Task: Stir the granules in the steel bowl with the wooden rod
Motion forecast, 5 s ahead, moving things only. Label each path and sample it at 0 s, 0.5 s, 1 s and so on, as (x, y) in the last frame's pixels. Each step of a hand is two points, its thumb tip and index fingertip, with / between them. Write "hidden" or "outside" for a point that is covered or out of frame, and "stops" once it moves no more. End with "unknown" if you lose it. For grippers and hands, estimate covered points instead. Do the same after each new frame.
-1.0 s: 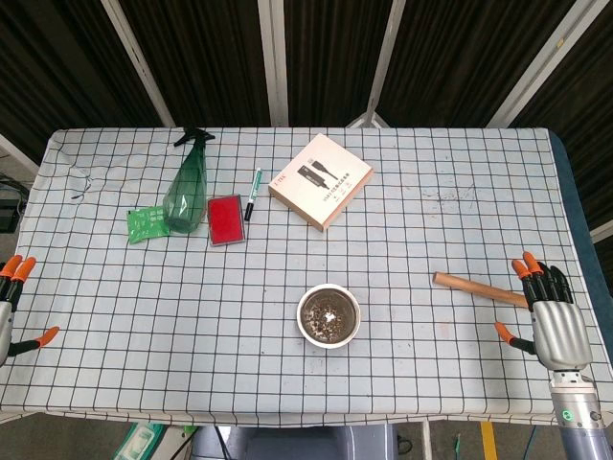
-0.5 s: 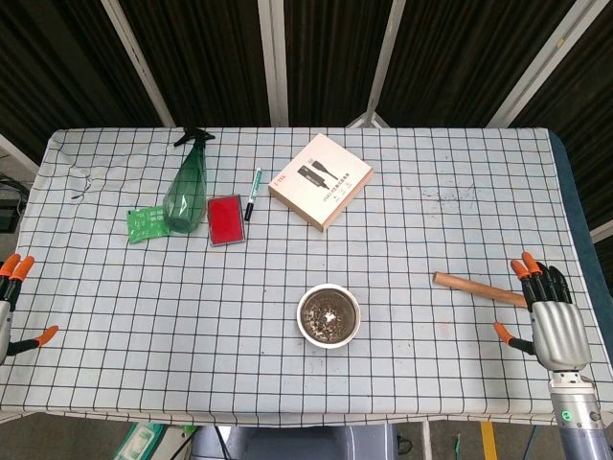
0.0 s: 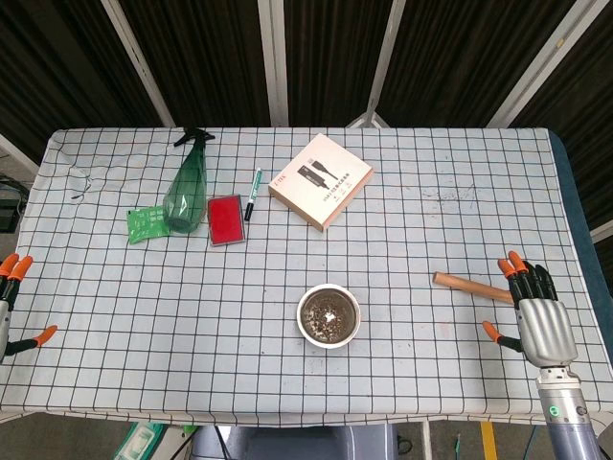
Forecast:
wooden rod: (488, 291) (488, 291) (488, 291) (488, 291) (488, 291) (488, 291) (488, 291) (488, 292) (488, 298) (488, 292) (469, 285)
right robot hand: (484, 323)/(500, 261) (487, 323)/(503, 261) (479, 320)/(494, 259) (445, 310)/(447, 265) (446, 296)/(449, 263) (448, 295)/(451, 267) (448, 288)/(452, 273) (449, 287)/(452, 276) (450, 288)/(453, 275) (450, 284)/(454, 271) (441, 281)/(444, 266)

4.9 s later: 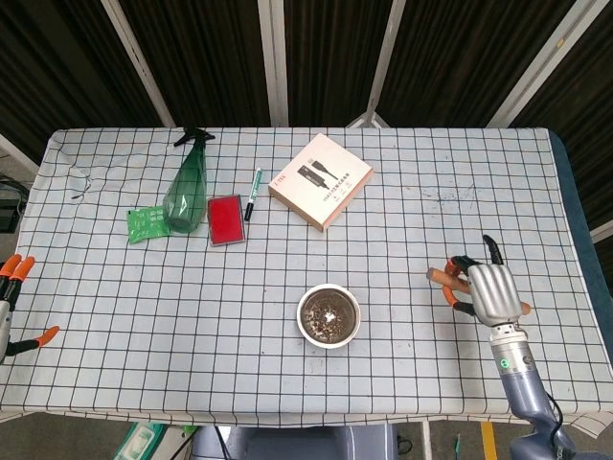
wooden rod: (480, 291) (425, 271) (370, 285) (349, 289) (339, 293) (337, 299) (336, 298) (335, 300) (335, 303) (374, 283) (447, 273)
right robot hand: (445, 287)/(448, 272) (420, 270)/(422, 250) (378, 287)/(374, 265) (355, 290)/(354, 266) (343, 293)/(346, 270) (339, 297)/(343, 277) (338, 298)/(341, 277) (336, 299)/(340, 279) (335, 303)/(339, 282) (370, 288)/(370, 266) (428, 277)/(429, 258)

